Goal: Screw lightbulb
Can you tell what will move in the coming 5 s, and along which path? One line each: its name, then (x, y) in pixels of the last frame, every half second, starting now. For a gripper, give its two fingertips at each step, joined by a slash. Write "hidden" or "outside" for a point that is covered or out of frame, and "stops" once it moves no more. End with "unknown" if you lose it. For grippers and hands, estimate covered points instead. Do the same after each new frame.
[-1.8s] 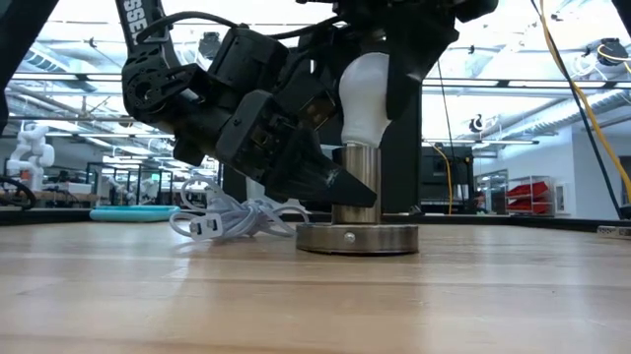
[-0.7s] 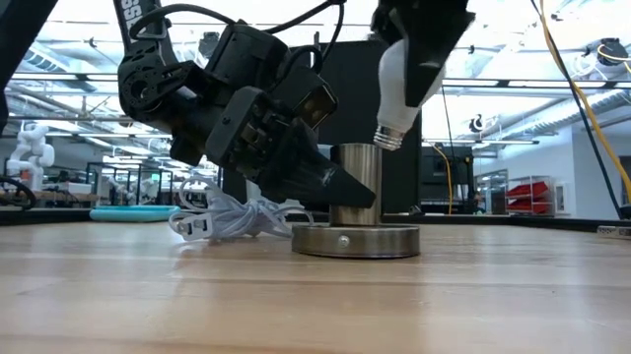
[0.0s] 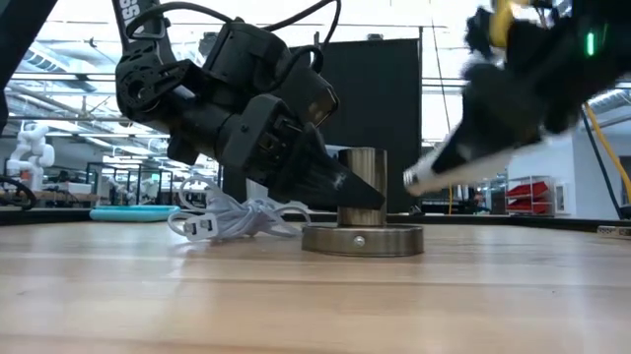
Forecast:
white lightbulb: (461, 167) (466, 213) (454, 210) (447, 209) (447, 209) (453, 205) (492, 195) (541, 216) (539, 218) (540, 218) (548, 219)
robot's left gripper: (383, 202)/(377, 194) (379, 200)/(386, 198) (380, 189)/(391, 184) (377, 195)/(389, 187) (370, 174)/(385, 158) (323, 92)/(336, 79) (270, 37)/(275, 27) (200, 70)/(201, 69) (188, 101)/(188, 101) (184, 94)/(184, 94) (180, 93)/(180, 93)
robot's right gripper: (435, 160)/(457, 158) (443, 216)/(468, 217) (424, 216)/(449, 213) (423, 233)/(445, 228) (420, 234)/(442, 229) (420, 217)/(443, 214) (447, 154)/(469, 153) (466, 109)/(480, 109) (472, 104)/(474, 103) (499, 44)/(499, 44) (525, 14)/(525, 14)

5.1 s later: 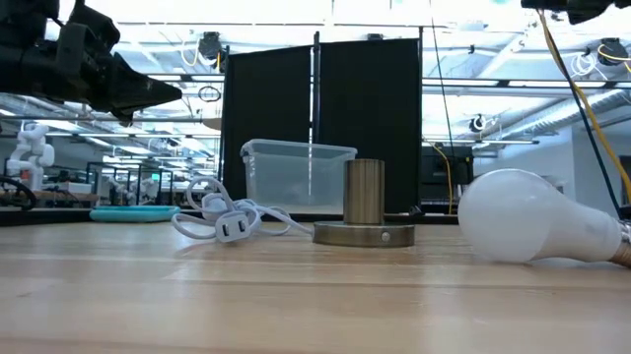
white lightbulb: (550, 219) (570, 220) (606, 217) hidden hidden hidden hidden hidden hidden hidden hidden
robot's left gripper: (180, 93)/(180, 93) (180, 93)/(180, 93) (180, 97)/(180, 97) (179, 99)/(179, 99) (179, 100)/(179, 100) (178, 97)/(178, 97) (178, 98)/(178, 98) (180, 106)/(180, 106) (176, 110)/(176, 110) (165, 91)/(165, 91) (159, 76)/(159, 76)
robot's right gripper: (524, 5)/(524, 5) outside (482, 31)/(482, 31) (507, 58)/(507, 58) (507, 84)/(507, 84) (511, 64)/(511, 64) (491, 86)/(491, 86) (486, 94)/(486, 94) stops

